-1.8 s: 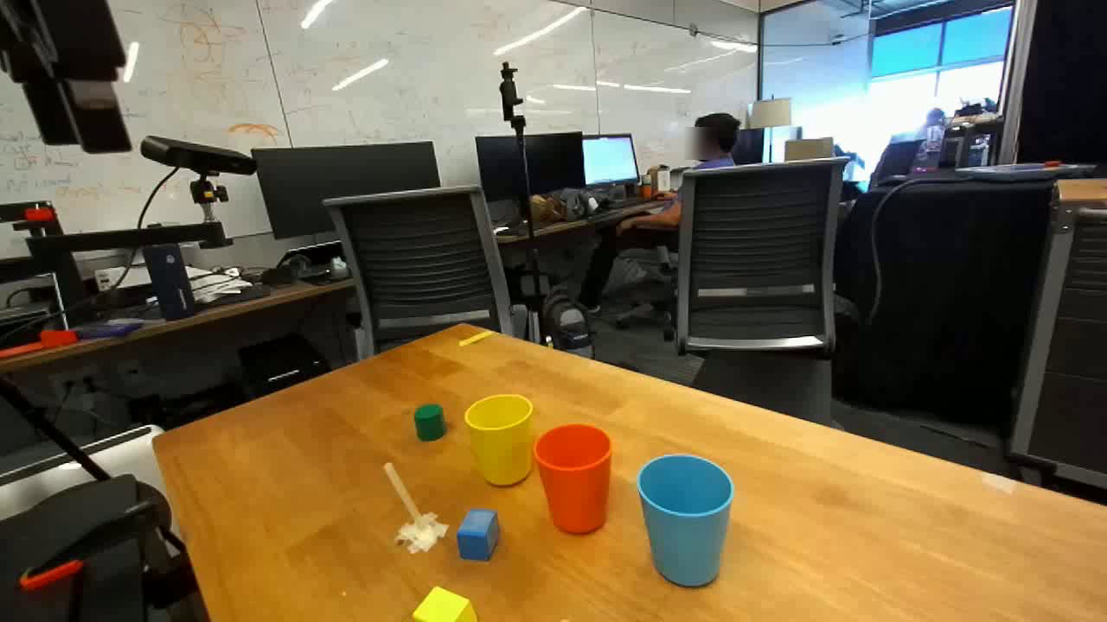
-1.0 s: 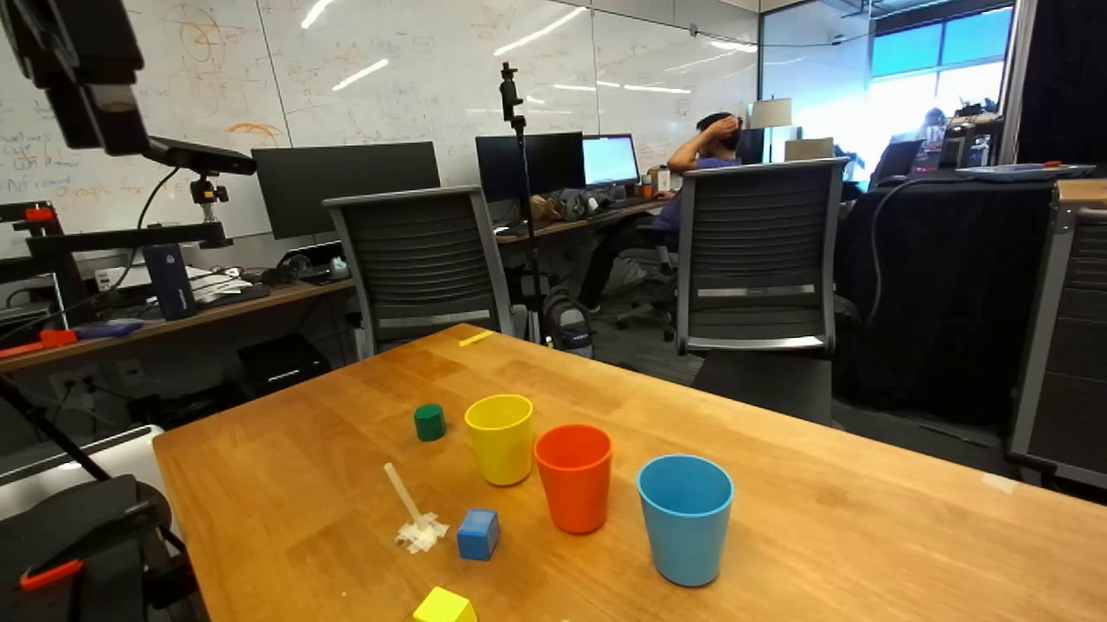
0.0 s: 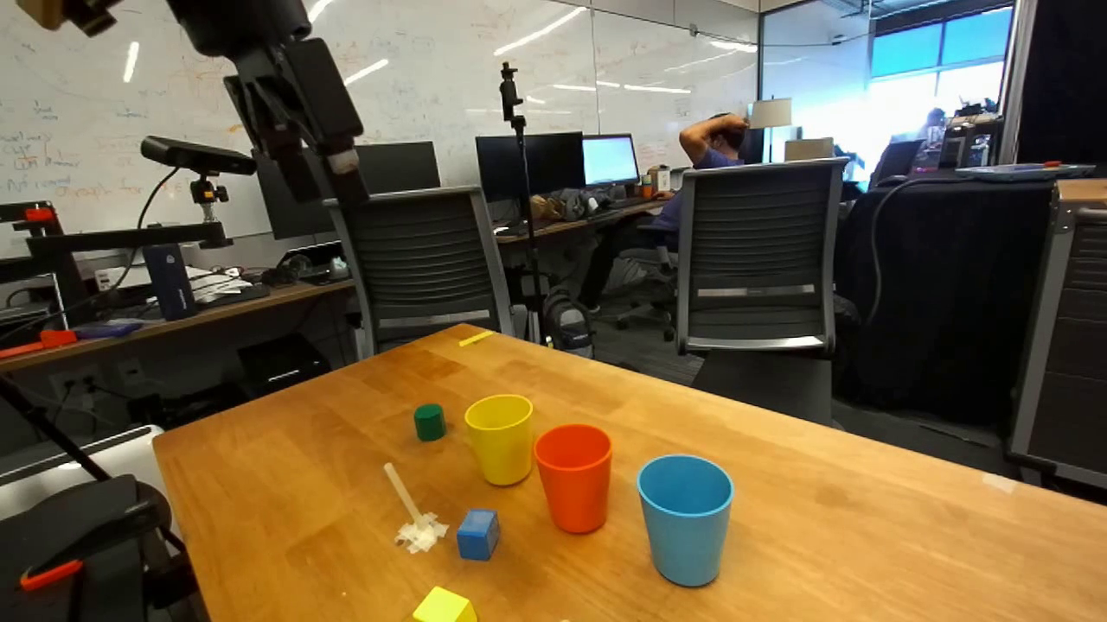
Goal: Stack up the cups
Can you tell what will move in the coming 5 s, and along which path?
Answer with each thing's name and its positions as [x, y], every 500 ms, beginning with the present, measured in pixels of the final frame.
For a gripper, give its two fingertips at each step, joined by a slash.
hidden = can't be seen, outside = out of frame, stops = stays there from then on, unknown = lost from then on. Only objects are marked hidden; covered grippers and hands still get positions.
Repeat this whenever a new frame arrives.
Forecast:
yellow cup: [502, 439] [502, 439] [502, 439] [502, 439] [502, 439] [502, 439] [502, 439] [502, 439] [503, 438] [504, 432] [509, 399]
gripper: [356, 203]/[313, 202] [416, 234]/[373, 234] [419, 242]/[376, 240] [421, 281]/[378, 272] [448, 366]/[401, 350] [479, 395]/[430, 380] [500, 408]/[450, 394] [496, 434]/[462, 423] [484, 437]/[479, 435] [488, 434]/[485, 432] [497, 396]/[494, 395]

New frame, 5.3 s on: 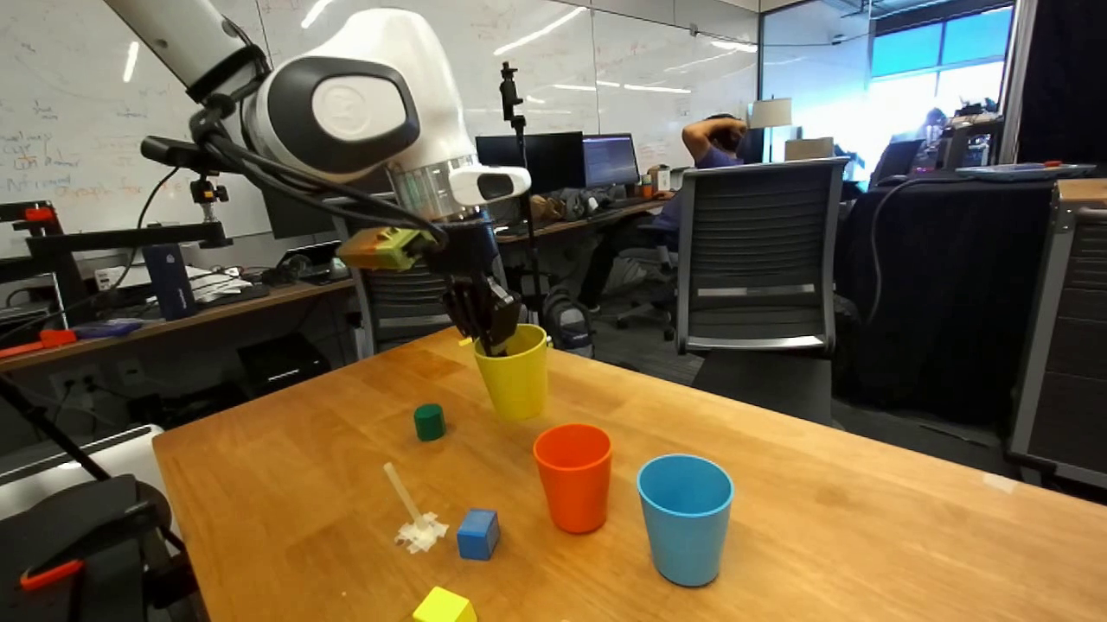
yellow cup: [514, 371] [525, 364] [550, 399] [563, 419] [562, 414] [562, 432] [564, 456] stops
gripper: [501, 371]/[499, 371] [512, 355]/[510, 354] [540, 394]/[538, 393] [552, 417]/[550, 416] [550, 409]/[547, 407] [542, 427]/[540, 425] [549, 433]/[531, 423] [560, 423]/[516, 401] [584, 392]/[537, 367] [631, 409]/[581, 369] [674, 454]/[628, 389]

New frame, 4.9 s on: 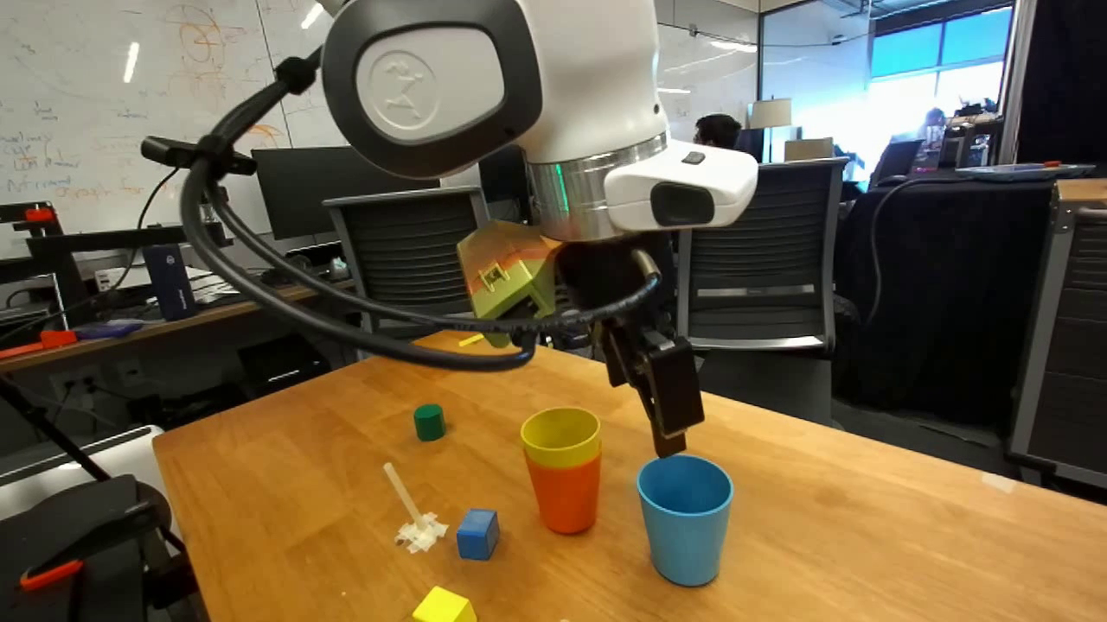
blue cup: [685, 518] [685, 518] [685, 518] [682, 512] [679, 505] [675, 500] [668, 501] [656, 444] [619, 360] [559, 317] [548, 357]
gripper: [669, 451]/[622, 388] [684, 465]/[641, 398] [681, 480]/[641, 415] [658, 475]/[640, 447] [651, 461]/[646, 455] [657, 454]/[653, 451] [650, 454]/[647, 451] [641, 403]/[639, 401] [604, 316]/[602, 315] [545, 273]/[543, 273] [536, 312]/[535, 311]

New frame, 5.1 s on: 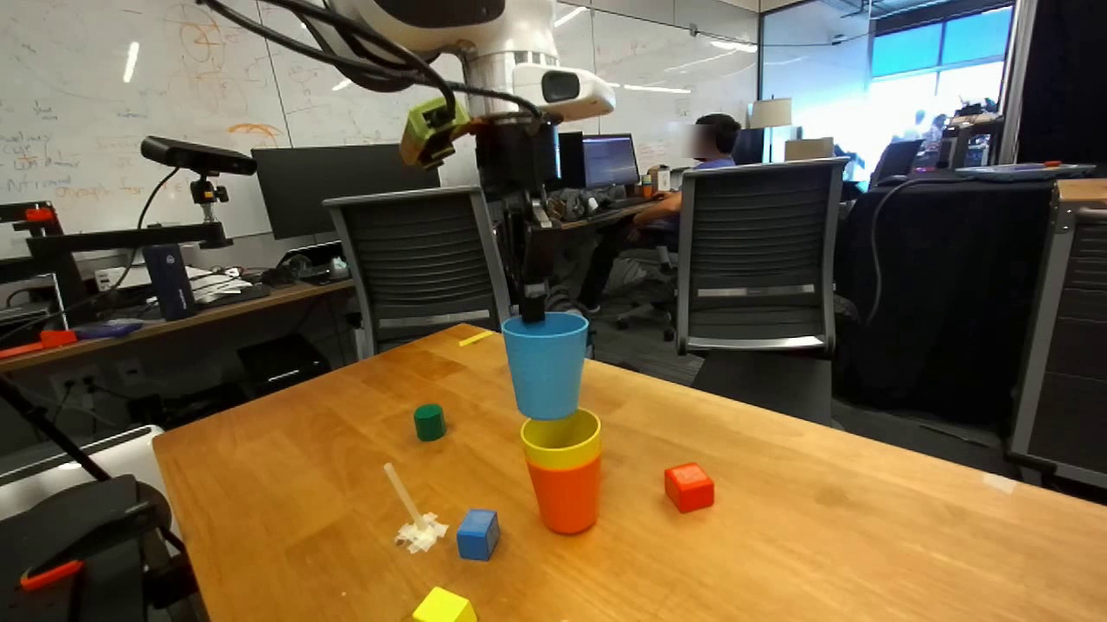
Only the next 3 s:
blue cup: [547, 363] [557, 373] [564, 387] [571, 403] [573, 419] [568, 432] [563, 439]
gripper: [535, 319]/[534, 319] [543, 337]/[541, 336] [548, 350]/[546, 349] [554, 364]/[552, 363] [558, 380]/[556, 379] [562, 386]/[551, 380] [569, 382]/[534, 367]

